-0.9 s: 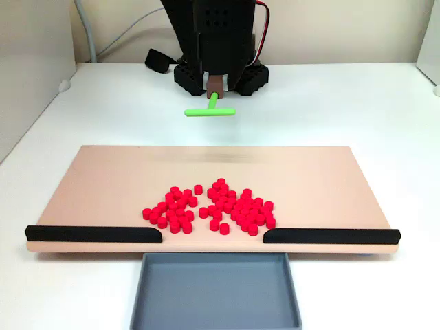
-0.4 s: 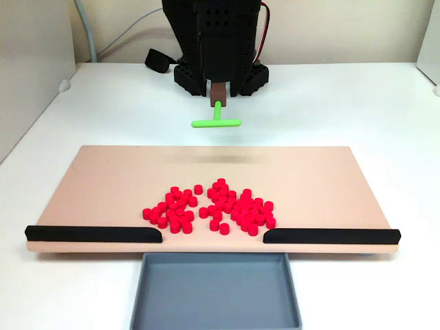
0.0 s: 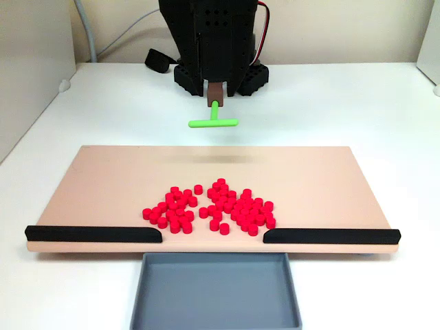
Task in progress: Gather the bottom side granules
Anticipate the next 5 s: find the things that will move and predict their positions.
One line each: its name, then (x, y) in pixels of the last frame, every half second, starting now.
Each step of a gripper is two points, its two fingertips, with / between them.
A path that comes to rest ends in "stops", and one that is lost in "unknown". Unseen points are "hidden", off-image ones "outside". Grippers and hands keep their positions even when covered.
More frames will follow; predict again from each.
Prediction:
green T-shaped pusher with brown handle: (214, 108) (214, 107) (212, 108) (216, 124) (219, 140) (219, 153) (219, 157) (219, 164) (218, 173) (216, 178) (225, 145)
black robot gripper: (202, 96)/(229, 96) (201, 95)/(229, 95) (200, 96)/(228, 97) (204, 112)/(230, 112) (206, 127)/(232, 127) (207, 140)/(232, 140) (207, 144)/(232, 144) (206, 151)/(233, 151) (205, 159)/(233, 159) (204, 163)/(232, 164) (212, 132)/(241, 133)

